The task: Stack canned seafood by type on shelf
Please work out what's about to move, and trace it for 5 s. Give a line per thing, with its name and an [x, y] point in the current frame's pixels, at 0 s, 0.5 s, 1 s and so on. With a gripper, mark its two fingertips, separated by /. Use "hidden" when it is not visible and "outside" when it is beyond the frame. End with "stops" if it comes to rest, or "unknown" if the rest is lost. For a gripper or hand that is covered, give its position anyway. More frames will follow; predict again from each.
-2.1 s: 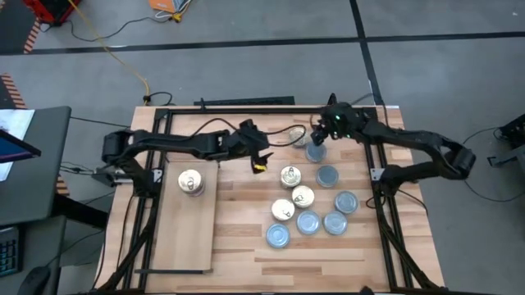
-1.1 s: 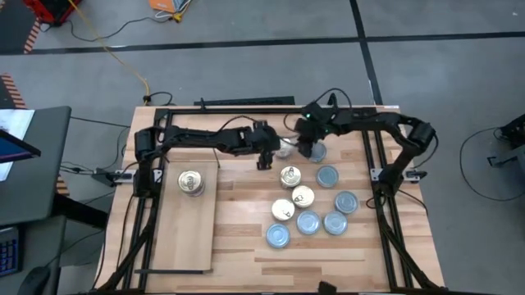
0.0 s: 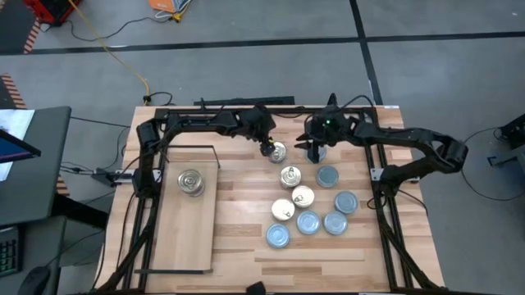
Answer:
gold-lidded can with blue and white label: [276, 152] [276, 152] [274, 154] [269, 140] hidden hidden hidden [259, 128] [259, 127] [263, 126] [264, 125]
robot's left gripper: [270, 132]/[274, 141] [271, 140]/[273, 146] [269, 143]/[269, 143] [260, 136]/[260, 136] [257, 135]/[257, 135] [259, 132]/[260, 139] [260, 126]/[259, 141] [251, 122]/[254, 136] [244, 121]/[250, 135] [246, 129]/[252, 143] [246, 131]/[251, 145]
robot's right gripper: [294, 146]/[296, 139] [295, 146]/[296, 140] [294, 149]/[296, 142] [295, 150]/[296, 143] [294, 150]/[296, 144] [293, 148]/[294, 142] [289, 149]/[292, 140] [276, 150]/[278, 139] [270, 145]/[273, 134] [260, 138]/[264, 128] [259, 134]/[265, 122]

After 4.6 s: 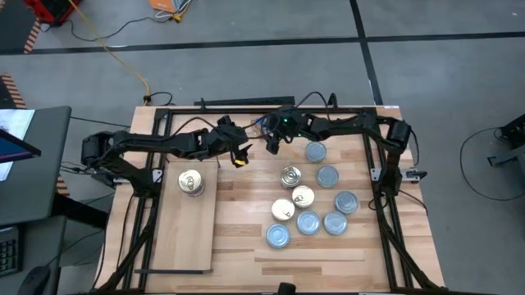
robot's left gripper: [246, 130]/[252, 144] [245, 130]/[251, 144] [248, 132]/[253, 146] [248, 131]/[254, 145] [248, 132]/[254, 146] [245, 131]/[252, 146] [241, 138]/[247, 152] stops
robot's right gripper: [259, 137]/[263, 127] [259, 132]/[266, 120] [260, 128]/[270, 115] [259, 131]/[269, 118] [256, 133]/[265, 120] [253, 133]/[261, 120] [247, 123]/[257, 109] [248, 126]/[259, 114] [249, 125]/[260, 115] [251, 126]/[259, 117] [256, 134]/[261, 127]

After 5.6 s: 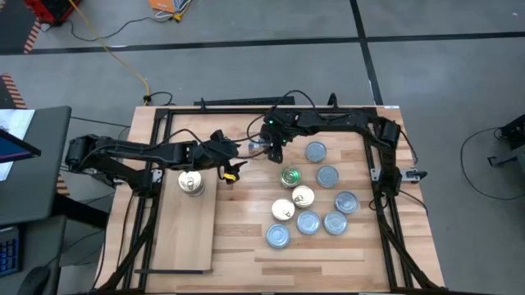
gold-lidded can with blue and white label: [258, 147] [254, 155] [253, 159] [242, 168] [217, 179] [201, 182] [189, 184] [189, 181] stops
robot's left gripper: [242, 146]/[247, 161] [247, 148]/[253, 165] [248, 152]/[251, 162] [241, 162]/[244, 171] [213, 173]/[216, 182] [187, 171]/[190, 178] [186, 178]/[187, 185] [184, 174]/[186, 180] [186, 168]/[190, 172] [186, 173]/[191, 177] [185, 173]/[190, 180]
robot's right gripper: [264, 153]/[266, 144] [259, 162]/[259, 152] [258, 162]/[258, 151] [263, 169]/[261, 148] [263, 176]/[261, 155] [260, 177]/[260, 157] stops

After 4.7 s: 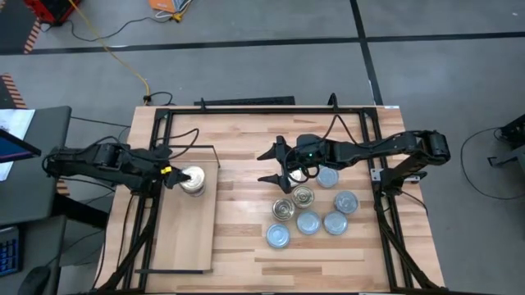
robot's left gripper: [185, 173]/[190, 178] [182, 175]/[188, 182] [183, 160]/[188, 171] [214, 158]/[218, 174] [241, 162]/[243, 179] [259, 157]/[259, 174] [258, 158]/[258, 175] [260, 152]/[260, 169] stops
robot's right gripper: [258, 179]/[258, 160] [258, 179]/[258, 160] [258, 179]/[258, 159] [274, 183]/[277, 166] [288, 164]/[293, 149] [313, 146]/[321, 134] [319, 144]/[328, 135] [326, 147]/[333, 140] [330, 143]/[331, 142] [337, 139]/[337, 139] [336, 137]/[336, 137]

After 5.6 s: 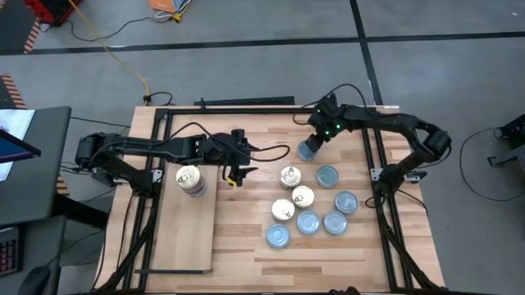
silver can with teal label: [307, 151] [307, 151] [307, 151] [306, 151] [305, 152] [305, 152] [308, 150] [321, 143] hidden hidden hidden
robot's right gripper: [308, 144]/[312, 140] [316, 147]/[319, 145] [320, 147]/[321, 147] [318, 144]/[320, 142] [314, 148]/[317, 144] [315, 147]/[316, 145] [320, 151]/[321, 149] [326, 146]/[328, 145] [323, 138]/[328, 130] [312, 127]/[327, 122] [309, 135]/[325, 133]

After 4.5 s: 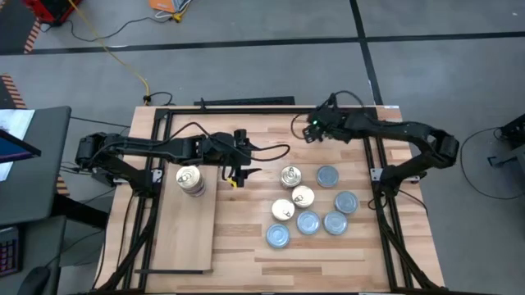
silver can with teal label: hidden hidden [320, 128] hidden hidden hidden [290, 134] [272, 158] [268, 161] stops
robot's right gripper: [312, 127]/[327, 122] [309, 135]/[325, 133] [310, 140]/[326, 139] [311, 125]/[326, 120] [311, 120]/[324, 114] [310, 123]/[316, 119] [286, 143]/[289, 136] [269, 163]/[270, 155] [264, 165]/[265, 155] [264, 167]/[264, 158] [262, 173]/[264, 158]

